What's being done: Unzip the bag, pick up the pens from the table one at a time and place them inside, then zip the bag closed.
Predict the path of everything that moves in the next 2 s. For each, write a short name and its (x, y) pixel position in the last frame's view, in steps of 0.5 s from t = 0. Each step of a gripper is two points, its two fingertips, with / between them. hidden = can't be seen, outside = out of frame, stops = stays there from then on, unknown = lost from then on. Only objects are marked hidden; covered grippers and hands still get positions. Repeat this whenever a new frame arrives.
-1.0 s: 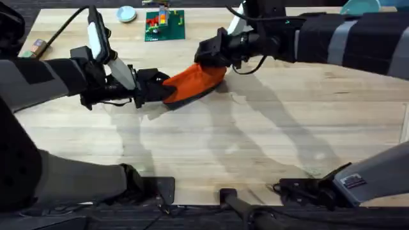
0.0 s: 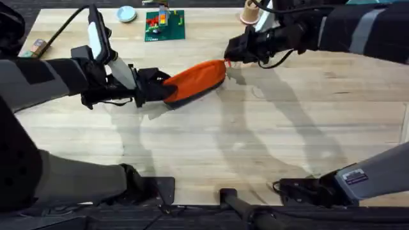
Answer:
robot's left gripper: (175, 83)/(175, 83) (176, 83)/(176, 83) (176, 83)/(176, 83) (176, 83)/(176, 83) (164, 68)/(175, 90)
robot's right gripper: (228, 56)/(229, 56) (233, 60)/(233, 60) (232, 66)/(232, 66) (231, 54)/(252, 65) (232, 44)/(255, 54)

